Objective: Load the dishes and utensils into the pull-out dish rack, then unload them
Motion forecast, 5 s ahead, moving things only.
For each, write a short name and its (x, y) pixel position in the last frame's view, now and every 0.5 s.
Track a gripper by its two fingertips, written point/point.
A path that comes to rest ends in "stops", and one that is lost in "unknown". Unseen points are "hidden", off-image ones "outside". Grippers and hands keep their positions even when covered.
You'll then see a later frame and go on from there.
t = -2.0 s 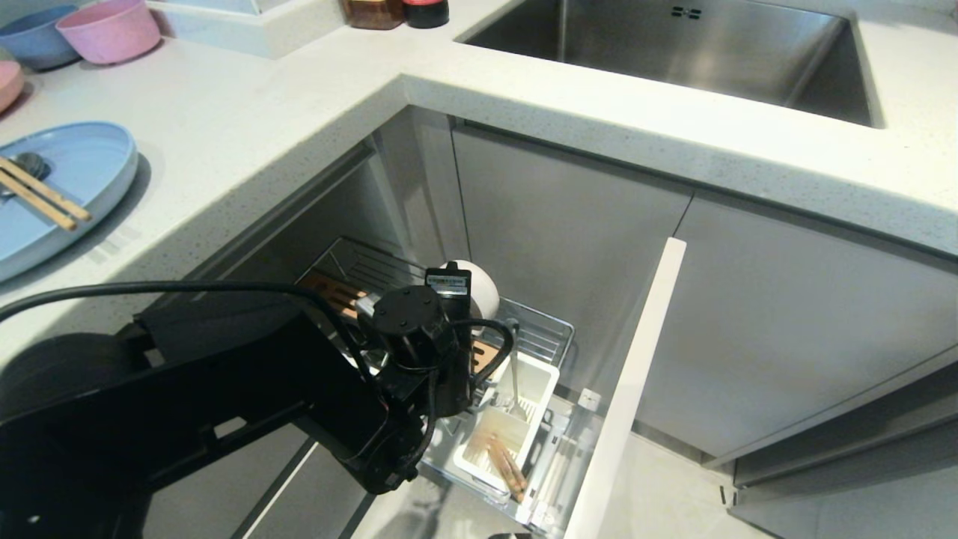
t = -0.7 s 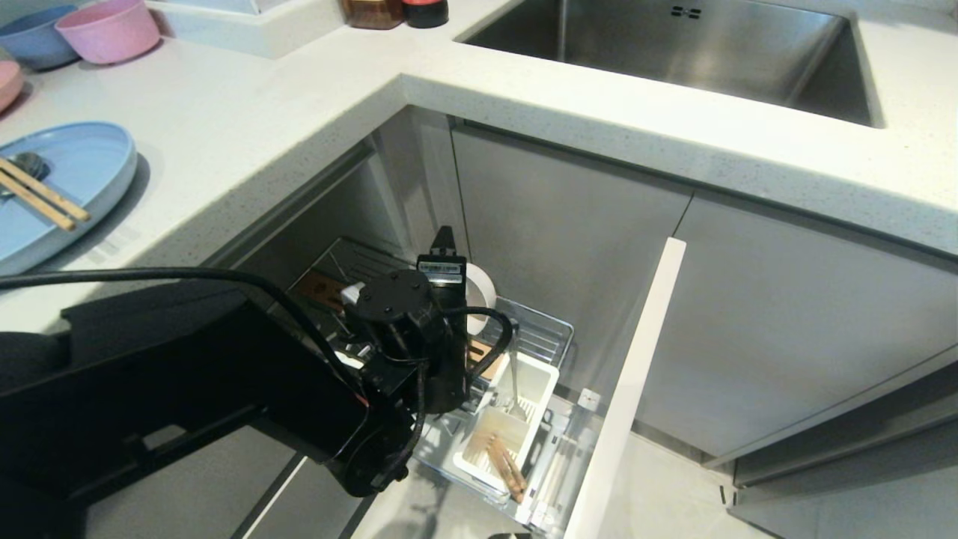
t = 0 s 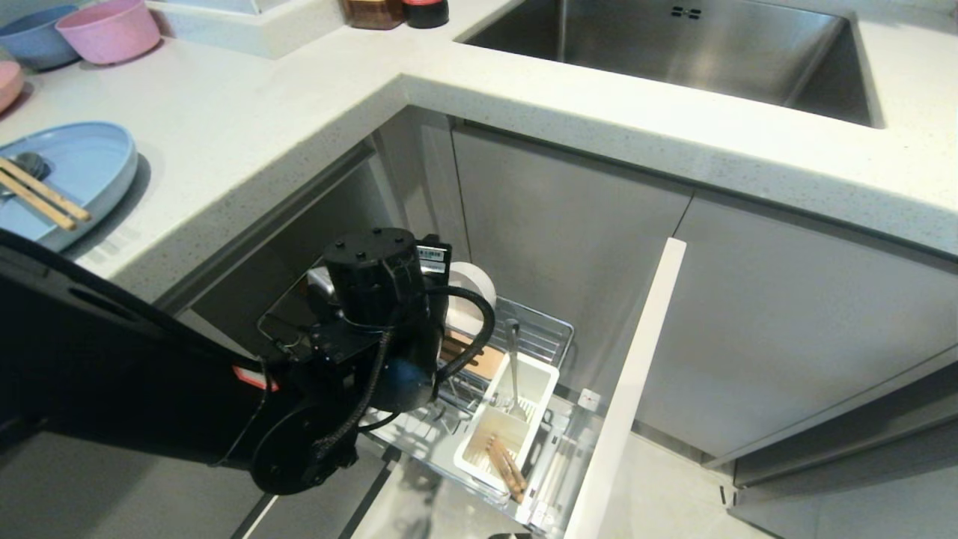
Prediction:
robot's left gripper: (437, 277)/(442, 245) (452, 274)/(453, 272) (509, 188)/(510, 187) (437, 41)/(439, 39) outside outside outside outside outside outside/(3, 98) outside/(21, 118)

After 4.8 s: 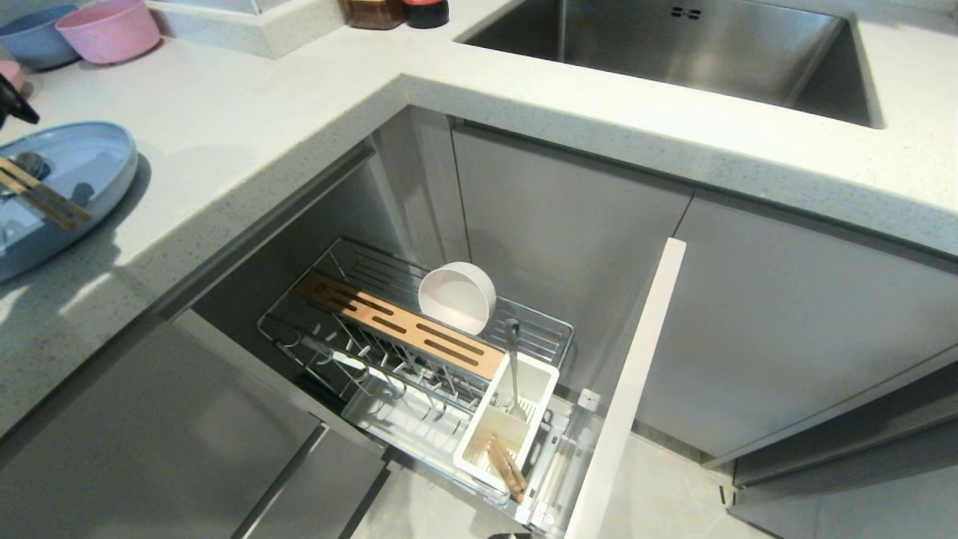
pair of wooden chopsticks: (36, 190) (36, 190) (36, 190) (36, 190) (36, 190) (34, 191) (27, 198) (15, 194) (2, 159) (93, 129) (178, 260)
robot's left gripper: outside/(20, 111) outside/(63, 134) outside/(80, 144) outside/(88, 153) outside/(92, 164) outside/(75, 175) (18, 205)/(33, 196) (1, 187)/(17, 178) outside/(11, 130) (149, 145)/(158, 132) (257, 288)/(266, 279)

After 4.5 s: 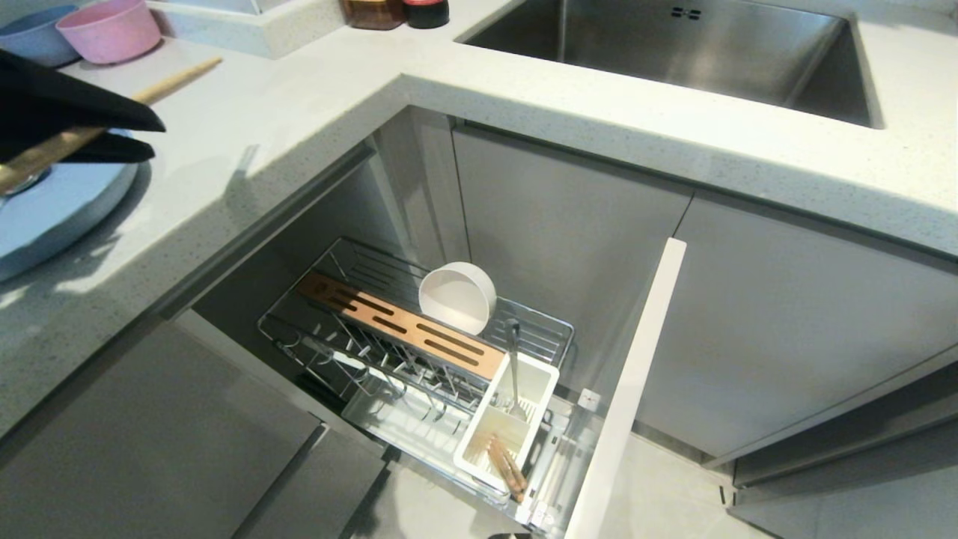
pair of wooden chopsticks: (99, 127) (184, 269) (268, 411) (336, 496) (361, 474) (369, 470) (389, 468) (410, 464) (428, 462) (439, 463) (446, 462)
robot's left gripper: (158, 151)/(166, 138) (260, 302)/(269, 294) outside (324, 538)/outside (390, 491)/(399, 499) (377, 487)/(384, 496) (398, 485)/(404, 494) (418, 480)/(424, 489) (431, 477)/(437, 486) (440, 478)/(446, 487) (449, 477)/(455, 485)

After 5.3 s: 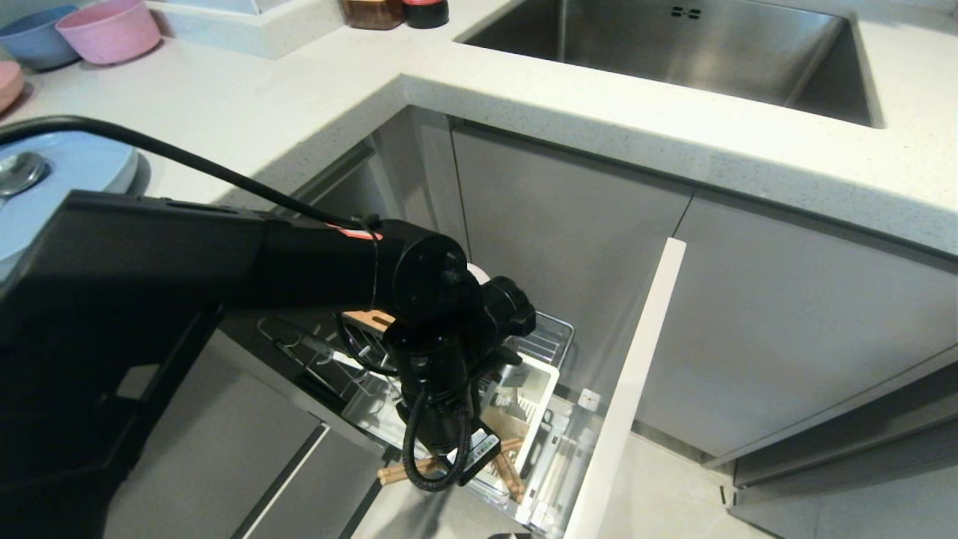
robot's left gripper: (452, 476)/(458, 484) (450, 470)/(462, 485) (442, 452)/(479, 499) (437, 438)/(484, 497) (427, 425)/(480, 490) (414, 406)/(455, 458) (427, 402)/(428, 403) (413, 308)/(415, 309) (337, 177)/(339, 177) (109, 35)/(111, 35) outside

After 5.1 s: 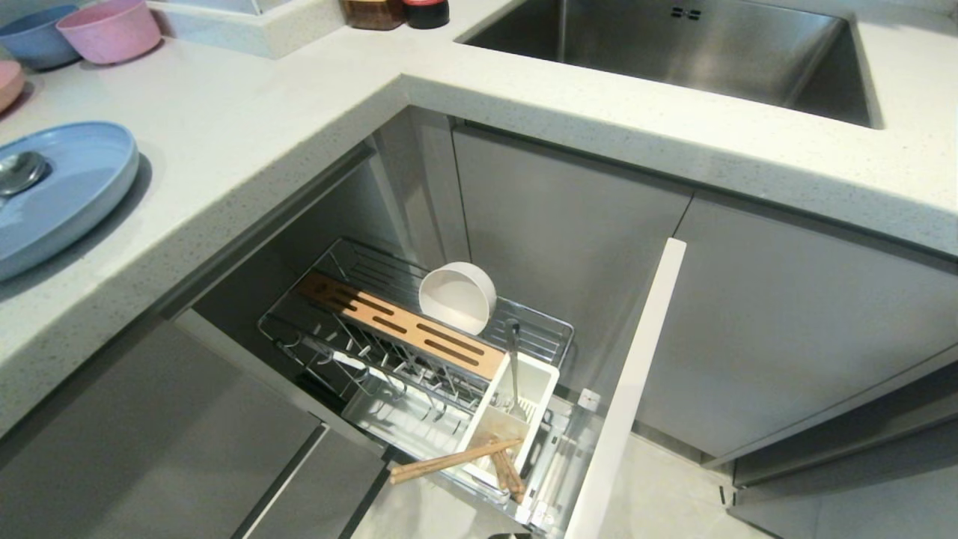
robot's left gripper: outside outside outside outside outside outside outside outside outside/(8, 196) outside/(24, 201) outside/(34, 209)

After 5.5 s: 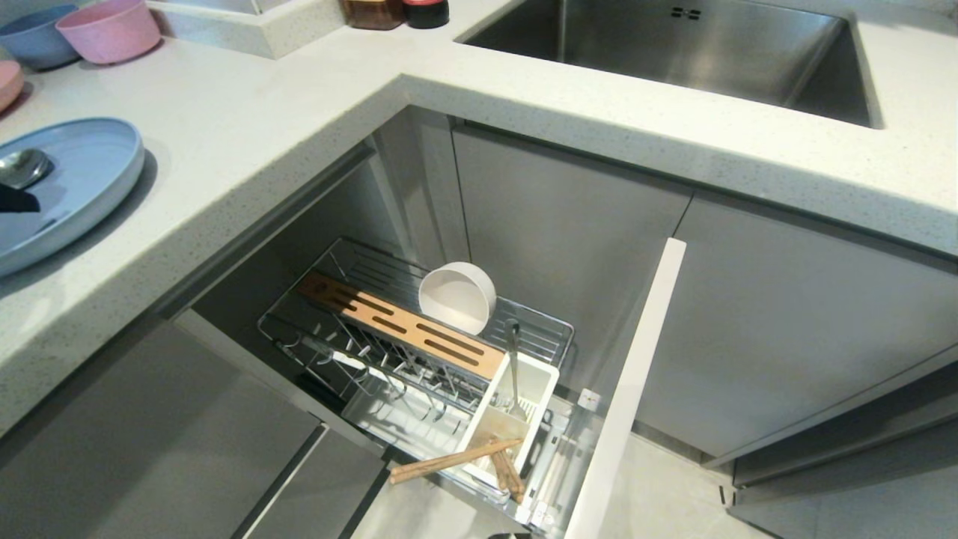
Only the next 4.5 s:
metal spoon: (15, 175) (15, 175) (15, 175) (19, 172) (3, 90) (25, 48) (132, 112) (260, 222) (371, 283) (416, 314)
robot's left gripper: outside/(45, 214) outside/(48, 218) outside/(16, 228) outside outside (19, 77)/(22, 74) (165, 138)/(166, 134) (306, 254)/(308, 253) (389, 299)/(392, 299) (431, 343)/(435, 344)

